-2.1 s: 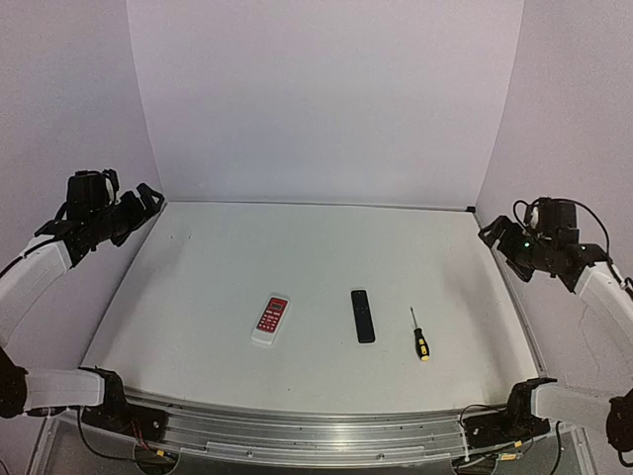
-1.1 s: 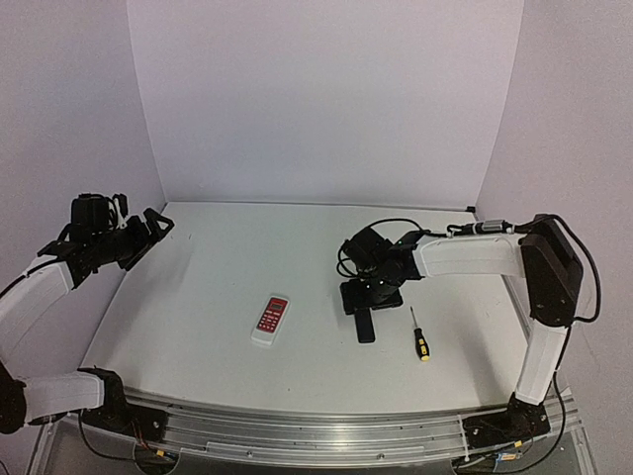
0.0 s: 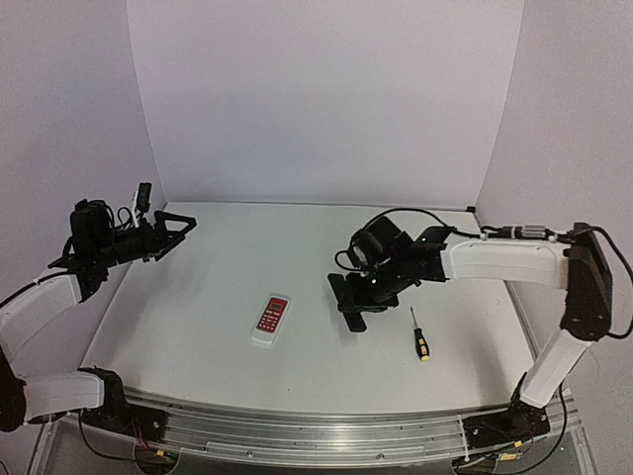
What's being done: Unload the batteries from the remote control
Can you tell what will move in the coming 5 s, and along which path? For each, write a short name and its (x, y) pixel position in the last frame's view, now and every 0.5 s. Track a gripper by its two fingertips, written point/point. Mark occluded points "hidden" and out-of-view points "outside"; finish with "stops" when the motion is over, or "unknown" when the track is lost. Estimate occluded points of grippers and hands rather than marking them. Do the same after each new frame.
black remote control: (347, 303) (307, 307) (282, 310) (274, 302) (277, 289) (281, 272) (278, 275) (278, 273) (276, 273) (277, 277) (280, 283)
black battery cover: hidden hidden hidden (306, 319) (308, 297) (309, 269) (307, 272) (305, 270) (303, 270) (304, 274) (306, 280)
robot's left gripper: (184, 234)/(194, 223) (231, 243)/(212, 287) (256, 264)/(233, 301) (254, 280)/(244, 294) (251, 274)/(249, 277) (257, 276)/(257, 276) (254, 280)/(254, 279) (254, 278)/(254, 277) (250, 277)/(250, 277) (252, 282)/(252, 281) (256, 287)/(257, 286)
robot's right gripper: (342, 308)/(353, 308) (308, 311)/(314, 316) (283, 309)/(289, 317) (275, 300)/(280, 309) (280, 287)/(296, 304) (323, 280)/(347, 281) (298, 279)/(321, 279) (296, 275)/(308, 276) (300, 271)/(311, 271) (309, 276)/(317, 277) (316, 285)/(322, 285)

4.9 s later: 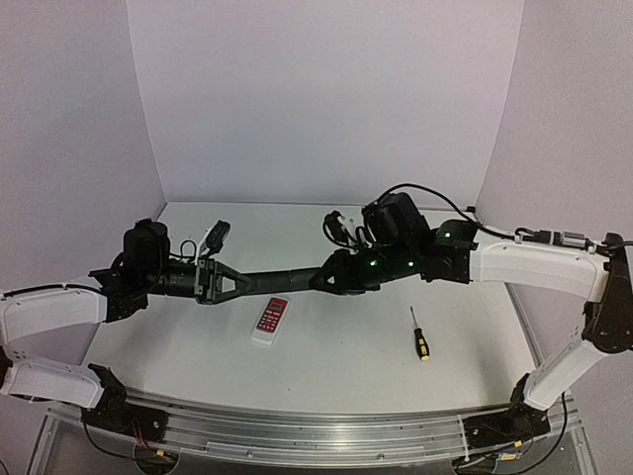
black remote control: (279, 282) (281, 285) (288, 291) (293, 299) (294, 303) (294, 304) (293, 303) (292, 306) (286, 307) (294, 322) (309, 329)
black battery cover: (306, 279) (307, 283) (314, 291) (319, 302) (319, 306) (318, 307) (319, 306) (321, 310) hidden hidden hidden
small dark battery: hidden hidden hidden hidden hidden hidden hidden hidden (312, 308) (318, 324) (332, 332)
robot's left gripper: (255, 286)/(255, 285) (257, 288)/(258, 288) (262, 291)/(263, 290) (268, 300)/(269, 298) (268, 303)/(269, 301) (268, 303)/(269, 301) (267, 302)/(268, 300) (268, 304)/(268, 303) (262, 305)/(263, 303) (273, 319)/(275, 317) (307, 329)/(309, 328)
robot's right gripper: (313, 283)/(319, 283) (322, 289)/(328, 289) (323, 294)/(336, 293) (336, 314)/(351, 284) (318, 327)/(320, 288) (315, 325)/(314, 292) (315, 317)/(315, 300) (321, 318)/(321, 300) (361, 315)/(363, 298) (416, 296)/(429, 291) (442, 314)/(457, 314)

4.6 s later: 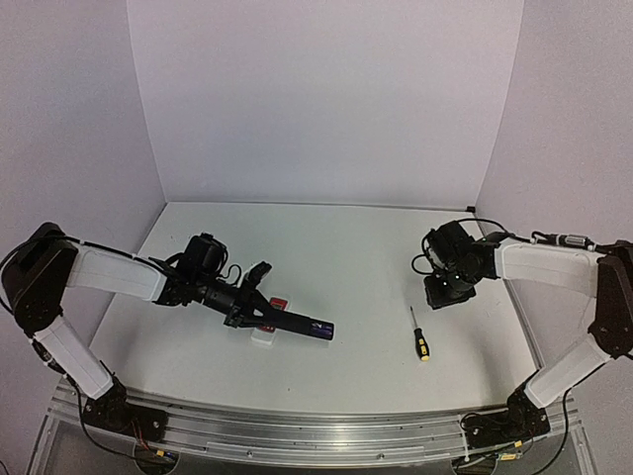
black remote control: (298, 324) (312, 330) (326, 336) (331, 339) stops
black and yellow screwdriver: (419, 336) (419, 336) (419, 336) (419, 336) (419, 336) (419, 336) (412, 328) (383, 321) (356, 330) (356, 329) (351, 325)
small dark battery: (321, 327) (335, 333) (348, 339) (353, 342) stops
robot's left gripper: (279, 321)/(281, 319) (311, 330)/(313, 329) (310, 329)/(317, 326) (296, 319)/(323, 315) (295, 319)/(323, 318) (283, 338)/(313, 336) (275, 332)/(307, 328) (300, 309)/(328, 298) (315, 317)/(336, 308) (325, 317)/(334, 312) (330, 318)/(331, 317)
robot's right gripper: (429, 300)/(443, 297) (442, 318)/(458, 318) (439, 324)/(462, 325) (441, 302)/(471, 307) (432, 301)/(462, 309) (411, 339)/(438, 337) (416, 340)/(419, 340) (384, 339)/(386, 336) (364, 339)/(365, 335) stops

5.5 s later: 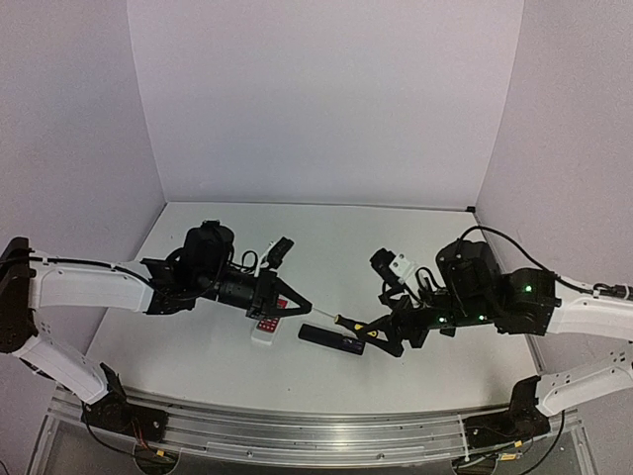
black and yellow screwdriver: (343, 321) (325, 301) (323, 298) (325, 290) (327, 285) (330, 286) (346, 293) (381, 299) (408, 304) (412, 308) (414, 312)
small dark battery: (353, 342) (353, 342) (353, 342) (353, 342) (353, 342) (353, 342) (353, 342) (353, 342) (353, 345) (344, 350) (329, 352)
robot's left gripper: (310, 308)/(310, 308) (278, 283)/(278, 284) (282, 290)/(282, 291) (284, 283)/(284, 283) (285, 288)/(285, 289) (260, 262)/(261, 305) (235, 276)/(246, 288) (277, 328)/(298, 326) (307, 347)/(335, 342) (312, 319)/(341, 314) (341, 328)/(363, 326)
robot's right gripper: (358, 333)/(380, 301) (344, 308)/(366, 311) (327, 284)/(335, 300) (334, 283)/(338, 294) (339, 280)/(339, 282) (346, 283)/(346, 284) (352, 290)/(352, 290) (392, 298)/(395, 297) (412, 304)/(416, 304) (415, 307)/(419, 306) (419, 309)/(422, 309)

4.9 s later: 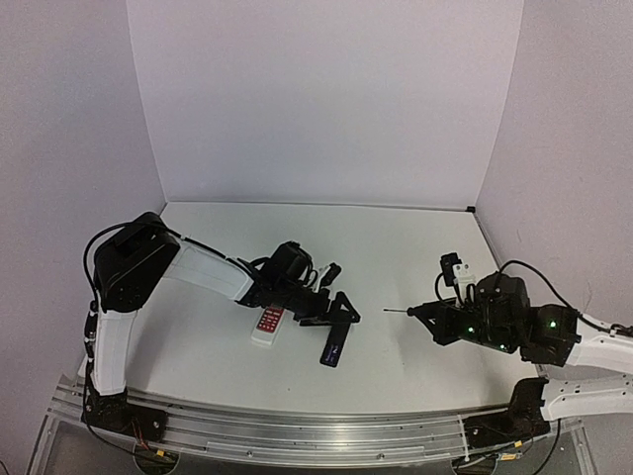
black and yellow screwdriver: (413, 312) (417, 316) (407, 324) (382, 333) (367, 333) (361, 332) (356, 332) stops
small dark battery: (333, 354) (321, 346) (321, 342) (321, 342) (321, 342) (321, 342) (321, 342) (321, 342) (321, 342) (320, 340) (317, 336)
robot's left gripper: (333, 322)/(357, 320) (350, 332)/(369, 332) (335, 311)/(362, 313) (293, 319)/(320, 319) (292, 327)/(308, 325) (299, 337)/(309, 335) (304, 337)/(310, 337) (306, 338)/(312, 338) (309, 340)/(315, 339) (309, 338)/(314, 336) (308, 335)/(313, 333)
robot's right gripper: (417, 310)/(421, 309) (420, 312)/(424, 312) (416, 322)/(420, 321) (387, 329)/(390, 328) (370, 330)/(374, 329) (365, 329)/(368, 328) (359, 329)/(363, 328) (359, 331)/(362, 330) stops

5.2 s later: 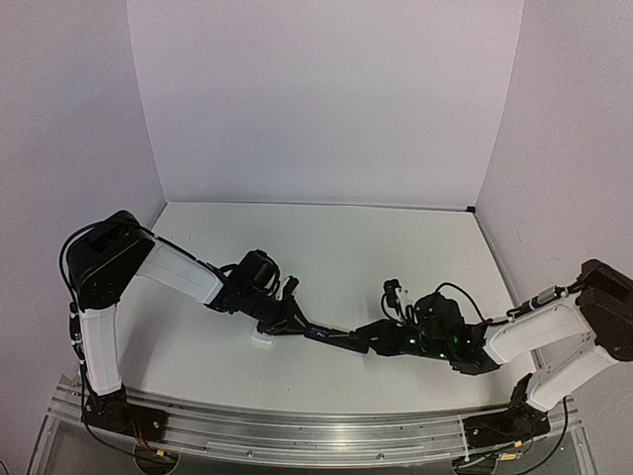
black remote control: (336, 338) (332, 328) (327, 315) stops
black and yellow screwdriver: (355, 334) (348, 330) (338, 321) (335, 323) (370, 304) (430, 307) (430, 317) (403, 319) (366, 320) (359, 316) (358, 317)
small dark battery: (316, 334) (314, 328) hidden (351, 342) (371, 338) (380, 336) stops
robot's left gripper: (306, 332)/(311, 330) (303, 327)/(308, 325) (316, 349)/(321, 347) (309, 347)/(316, 345) (300, 319)/(329, 314) (305, 325)/(333, 320) (323, 336)/(348, 331) (299, 322)/(331, 315) (298, 299)/(321, 294) (311, 297)/(326, 294) (314, 299)/(327, 298)
robot's right gripper: (358, 332)/(361, 332) (354, 328)/(356, 329) (335, 319)/(337, 319) (341, 323)/(343, 324) (374, 304)/(376, 305) (435, 306)/(439, 307) (436, 318)/(440, 318) (404, 317)/(408, 316) (363, 322)/(367, 321) (360, 315)/(364, 314) (359, 315)/(362, 315)

